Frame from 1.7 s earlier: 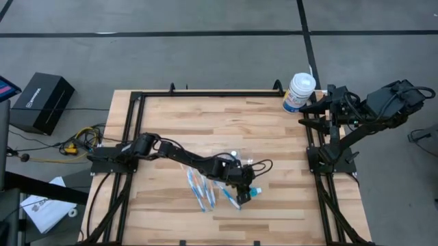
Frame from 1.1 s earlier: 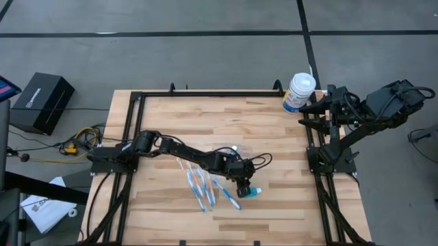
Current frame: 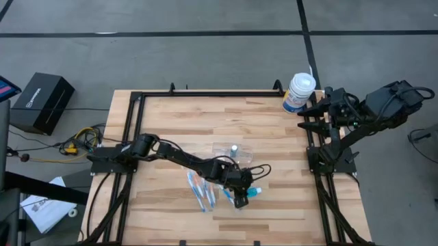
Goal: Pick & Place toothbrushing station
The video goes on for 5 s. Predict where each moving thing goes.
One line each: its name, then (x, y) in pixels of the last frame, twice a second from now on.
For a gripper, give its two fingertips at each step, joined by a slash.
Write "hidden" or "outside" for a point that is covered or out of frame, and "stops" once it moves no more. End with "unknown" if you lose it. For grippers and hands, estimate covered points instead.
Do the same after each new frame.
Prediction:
teal toothpaste tube with white cap: (250, 193) (250, 193) (252, 195) (253, 197) (263, 196) (280, 172) (285, 147) (281, 131) (277, 115) (275, 109) (275, 110)
robot's left gripper: (246, 187)/(248, 195) (246, 187)/(248, 195) (246, 193)/(248, 200) (246, 196)/(247, 200) (255, 197)/(256, 199) (277, 182)/(278, 184) (276, 121)/(276, 124) (267, 113)/(268, 116) stops
robot's right gripper: (297, 125)/(297, 115) (297, 125)/(297, 115) (297, 125)/(297, 115) (297, 125)/(297, 115) (297, 125)/(297, 115) (298, 123)/(298, 113) (305, 101)/(306, 91) (298, 101)/(299, 91) (283, 110)/(284, 100) (281, 108)/(281, 98) (277, 111)/(277, 102)

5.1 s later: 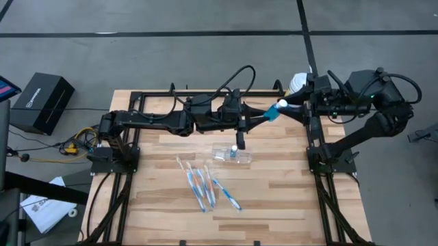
teal toothpaste tube with white cap: (275, 110) (275, 111) (279, 116) (261, 122) (249, 135) (238, 146) (231, 146) (227, 146) (229, 148) stops
robot's left gripper: (268, 111)/(269, 115) (268, 111)/(269, 115) (246, 78)/(250, 89) (214, 63)/(218, 72) (217, 79)/(220, 86) (222, 87)/(224, 93) (221, 93)/(224, 99) (219, 98)/(221, 103) (213, 98)/(215, 103) stops
robot's right gripper: (277, 110)/(277, 102) (277, 108)/(277, 104) (280, 109)/(280, 104) (260, 118)/(261, 113) (248, 133)/(249, 129) (237, 143)/(238, 140) (229, 144)/(230, 141) (223, 143)/(225, 140) (227, 145)/(228, 142) stops

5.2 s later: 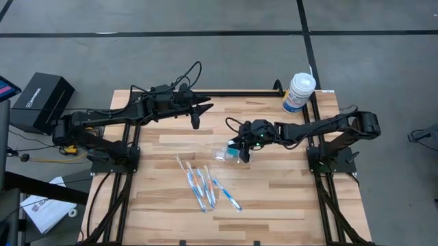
robot's left gripper: (211, 98)/(213, 104) (211, 98)/(213, 104) (211, 98)/(213, 103) (211, 98)/(213, 103) (211, 98)/(213, 103) (212, 99)/(214, 105) (210, 95)/(213, 101) (199, 92)/(200, 97) (197, 94)/(198, 99) (198, 98)/(198, 103) (198, 106)/(197, 112)
robot's right gripper: (228, 146)/(229, 143) (228, 147)/(229, 144) (225, 152)/(226, 149) (226, 152)/(227, 149) (226, 152)/(227, 147) (225, 153)/(226, 147) (218, 135)/(219, 130) (226, 123)/(227, 118) (203, 110)/(204, 105) (197, 109)/(198, 104) (205, 109)/(205, 104)

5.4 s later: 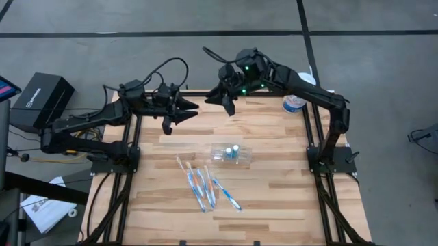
robot's left gripper: (199, 106)/(198, 112) (200, 103)/(199, 108) (200, 109)/(199, 114) (200, 111)/(199, 116) (200, 111)/(199, 116) (200, 111)/(199, 116) (199, 112)/(199, 117) (181, 141)/(182, 145) (169, 158)/(175, 160) (174, 161)/(180, 161) (181, 164)/(186, 163)
robot's right gripper: (205, 102)/(206, 98) (214, 112)/(215, 108) (220, 163)/(223, 159) (223, 182)/(226, 179) (222, 177)/(225, 175) (218, 184)/(221, 182) (211, 181)/(214, 179) (203, 160)/(205, 158) (213, 140)/(214, 137) stops

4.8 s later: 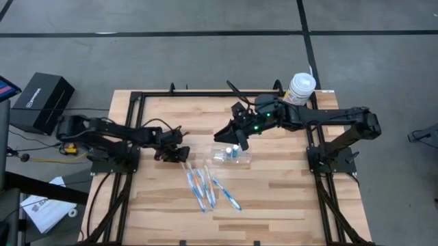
orange and white toothbrush: (187, 176) (181, 174) (196, 152) (201, 136) (207, 139) (211, 142) (213, 145) (214, 147) (215, 146) (215, 143) (214, 141)
robot's left gripper: (180, 162)/(186, 162) (184, 161)/(185, 161) (195, 139)/(195, 139) (190, 110)/(190, 110) (204, 124)/(204, 124) (211, 131)/(211, 131) (214, 136)/(214, 136) (216, 143)/(216, 144) (216, 141)/(216, 148) (213, 127)/(213, 134) (197, 132)/(201, 135)
robot's right gripper: (214, 140)/(214, 137) (214, 139)/(214, 136) (213, 134)/(213, 131) (214, 118)/(213, 114) (216, 99)/(216, 95) (217, 99)/(216, 96) (216, 102)/(216, 99) (216, 106)/(216, 103) (217, 110)/(216, 106) (217, 111)/(216, 107) (218, 105)/(217, 101)

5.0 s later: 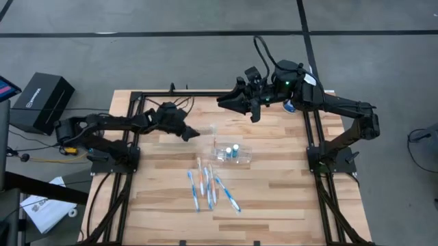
orange and white toothbrush: (201, 178) (201, 178) (201, 178) (201, 178) (201, 178) (200, 177) (205, 175) (206, 163) (207, 142) (212, 134) (217, 142)
robot's left gripper: (197, 132)/(201, 135) (191, 152)/(196, 153) (191, 155)/(197, 155) (196, 158)/(201, 158) (196, 159)/(202, 159) (201, 159)/(202, 159) (209, 158)/(209, 158) (208, 147)/(208, 147) (198, 124)/(198, 124) (205, 117)/(205, 117) (214, 129)/(214, 129)
robot's right gripper: (218, 105)/(217, 101) (218, 104)/(217, 99) (219, 108)/(217, 103) (220, 108)/(218, 103) (220, 108)/(218, 103) (220, 108)/(218, 103) (220, 108)/(218, 103) (220, 104)/(218, 100) (221, 98)/(218, 93) (221, 94)/(219, 90) (221, 93)/(219, 89)

